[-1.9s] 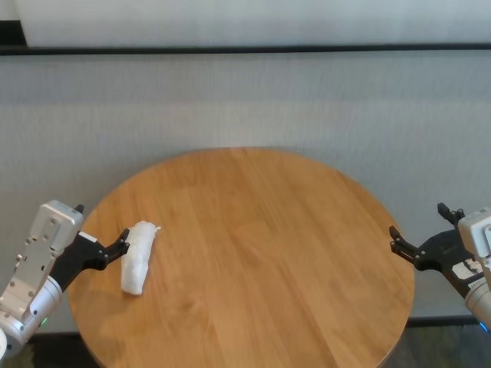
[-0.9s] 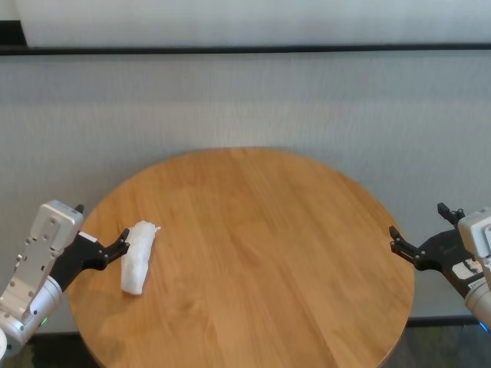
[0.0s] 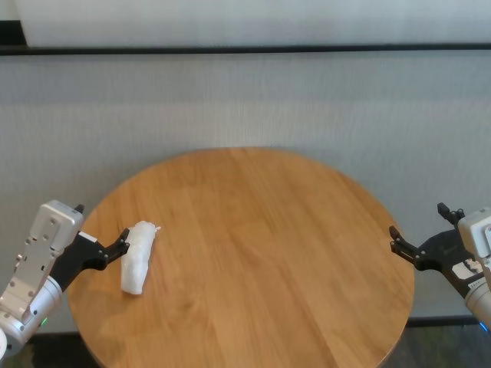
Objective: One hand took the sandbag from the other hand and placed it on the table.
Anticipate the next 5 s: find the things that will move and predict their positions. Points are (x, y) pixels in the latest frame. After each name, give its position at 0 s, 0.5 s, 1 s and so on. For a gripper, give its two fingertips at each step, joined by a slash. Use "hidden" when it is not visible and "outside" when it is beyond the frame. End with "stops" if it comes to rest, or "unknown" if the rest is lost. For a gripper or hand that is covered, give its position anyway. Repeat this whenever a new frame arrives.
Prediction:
left gripper: (81, 205)/(127, 230) (81, 205)/(127, 230) (81, 205)/(127, 230) (101, 220)/(145, 245) (112, 233)/(155, 255) (116, 246)/(159, 265) (112, 253)/(155, 271) (112, 254)/(154, 272) (112, 256)/(154, 273) (114, 257)/(156, 274) (116, 258)/(158, 274)

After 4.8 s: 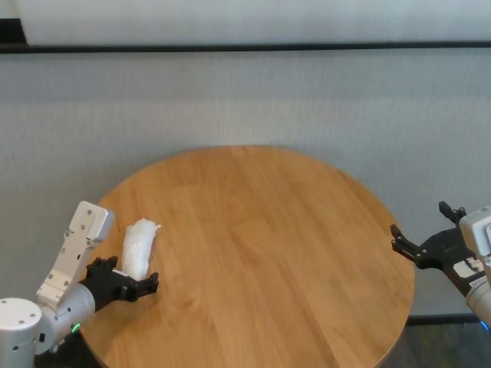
white sandbag: (138, 257) (138, 257) (138, 257) (138, 257) (138, 257) (142, 255) (145, 253) (147, 252) (148, 251) (150, 251) (170, 253)
left gripper: (116, 258)/(157, 274) (117, 259)/(159, 275) (119, 260)/(160, 276) (118, 260)/(159, 276) (117, 259)/(158, 276) (121, 262)/(153, 275) (124, 264)/(148, 273) (126, 265)/(145, 272) (127, 265)/(144, 271) (128, 265)/(145, 271) (146, 265)/(162, 272)

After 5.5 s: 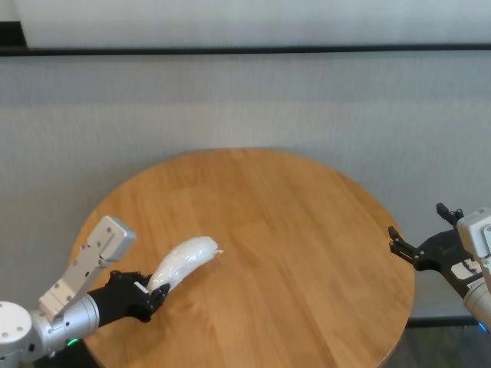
white sandbag: (183, 264) (203, 251) (222, 261) (240, 269) (255, 284) (257, 296) stops
left gripper: (153, 276)/(169, 286) (169, 261)/(183, 274) (185, 266)/(196, 284) (199, 271)/(211, 292) (214, 284)/(225, 305) (217, 295)/(228, 317) stops
right gripper: (390, 227)/(439, 204) (391, 228)/(440, 204) (391, 228)/(440, 204) (391, 228)/(440, 204) (393, 228)/(441, 205) (393, 228)/(441, 205) (393, 228)/(441, 205) (393, 228)/(441, 205) (391, 227)/(439, 202) (388, 227)/(435, 196) (385, 226)/(430, 191)

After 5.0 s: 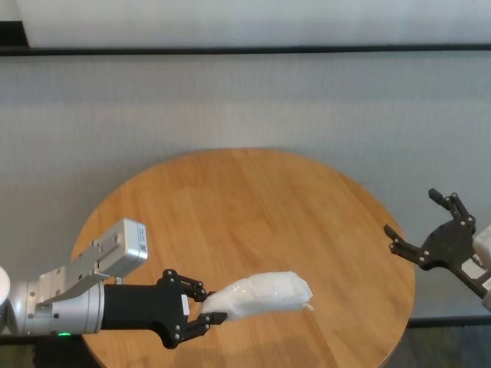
right gripper: (385, 226)/(430, 191) (381, 258)/(419, 211) (379, 277)/(411, 222) (373, 311)/(399, 250) (356, 331)/(380, 269) (337, 332)/(359, 276) (324, 334)/(344, 280) (311, 336)/(328, 283) (299, 335)/(314, 284) (287, 334)/(302, 284) (276, 331)/(289, 283)

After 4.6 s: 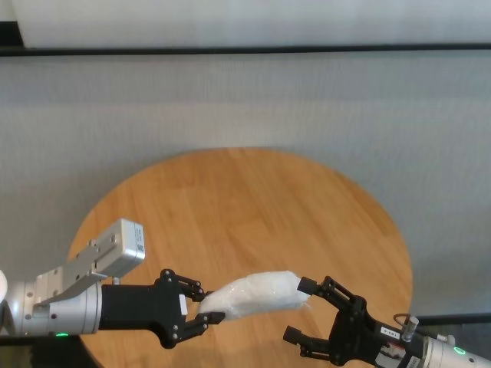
right gripper: (285, 333)/(299, 284) (274, 330)/(287, 283) (265, 320)/(277, 274) (264, 315)/(278, 267) (264, 312)/(280, 263) (265, 312)/(281, 263) (266, 310)/(278, 267) (269, 306)/(276, 272) stops

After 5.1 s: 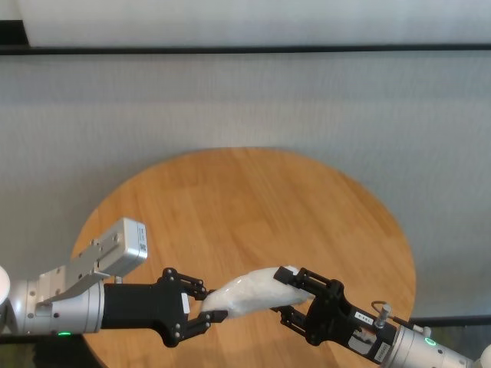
left gripper: (217, 292)/(228, 314) (217, 292)/(228, 314) (217, 292)/(228, 314) (217, 292)/(228, 314) (217, 291)/(228, 316) (219, 284)/(229, 327) (219, 279)/(230, 334) (219, 276)/(230, 334) (203, 271)/(218, 327) (162, 264)/(188, 314) (122, 257)/(157, 301)

